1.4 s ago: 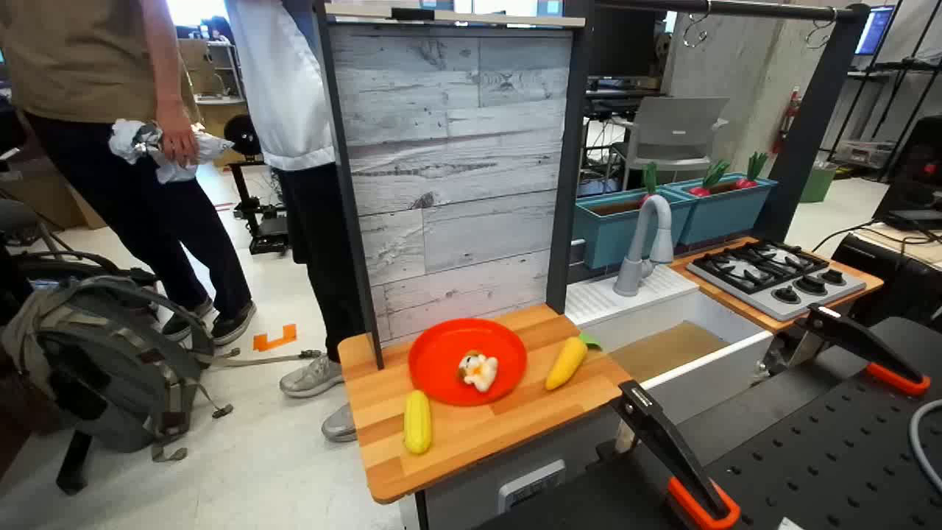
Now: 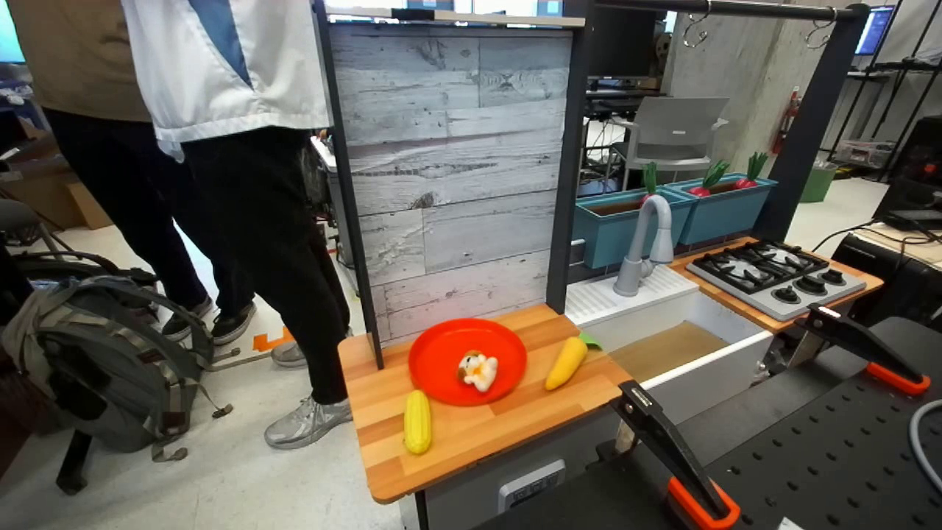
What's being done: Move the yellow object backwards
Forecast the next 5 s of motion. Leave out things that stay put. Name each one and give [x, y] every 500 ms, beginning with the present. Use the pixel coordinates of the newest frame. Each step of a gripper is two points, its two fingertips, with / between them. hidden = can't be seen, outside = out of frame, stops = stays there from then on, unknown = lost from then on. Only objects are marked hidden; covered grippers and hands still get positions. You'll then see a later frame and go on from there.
yellow toy carrot with green top: [568, 361] [568, 361] [568, 361] [568, 361] [568, 361] [568, 361] [567, 361] [566, 362] [564, 364] [575, 364] [605, 347]
gripper: outside outside [772, 95]/[690, 95] [711, 206]/[638, 199] [654, 279]/[590, 263] [632, 331]/[574, 313] [611, 360]/[556, 344] [590, 369]/[547, 356] [570, 365]/[556, 361] [574, 364]/[567, 362] [607, 348]/[600, 349]

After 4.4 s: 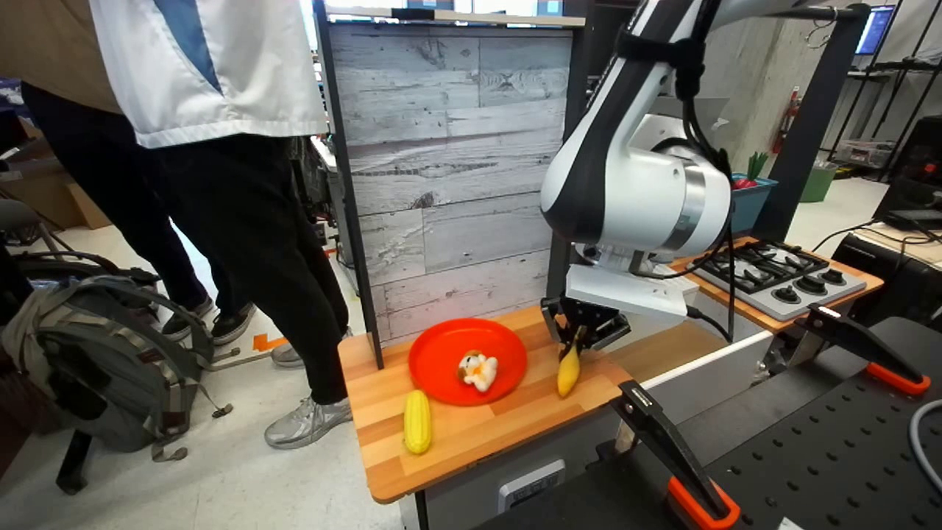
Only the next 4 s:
yellow toy carrot with green top: [568, 367] [600, 353] [621, 324] [598, 321] [579, 321] [566, 323] [555, 327] [550, 332] [546, 336]
gripper: [570, 364]/[564, 362] [599, 353]/[592, 354] [616, 322]/[610, 324] [591, 310]/[585, 313] [574, 319]/[569, 322] [558, 316]/[552, 318] [551, 320]/[546, 322] [549, 329]/[543, 331] [557, 323]/[529, 333]

